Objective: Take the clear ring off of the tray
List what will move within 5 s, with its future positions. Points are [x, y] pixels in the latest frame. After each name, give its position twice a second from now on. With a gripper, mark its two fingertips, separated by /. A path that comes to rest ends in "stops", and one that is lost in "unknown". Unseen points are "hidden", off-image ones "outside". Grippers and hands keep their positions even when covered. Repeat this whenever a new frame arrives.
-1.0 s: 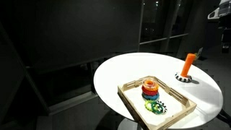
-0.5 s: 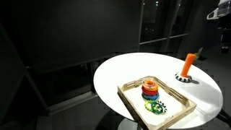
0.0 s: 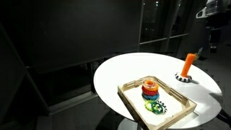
gripper: [215, 51]/[214, 54] [199, 49]/[194, 53] [186, 49]/[179, 56] [182, 49]/[173, 56] [180, 50]/[171, 57] [169, 56]/[161, 63] [163, 67]/[155, 75] [158, 71]/[151, 79] [156, 73]/[148, 80] [156, 74]/[149, 81] [155, 77]/[150, 81]

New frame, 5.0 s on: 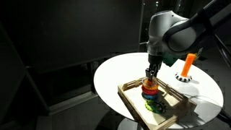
clear plastic ring: [150, 82] [149, 81] [156, 77] [165, 72] [175, 75] [179, 78] [180, 83] [180, 87] stops
gripper: [155, 77]/[150, 81] [154, 78]/[152, 80] [156, 73]/[154, 75] [169, 70]/[167, 72] [181, 72]/[178, 74] [185, 76]/[182, 78] [185, 81]/[182, 83] [186, 85]/[183, 87] [187, 84]/[182, 87] [188, 78]/[177, 84] [187, 72]/[177, 78]

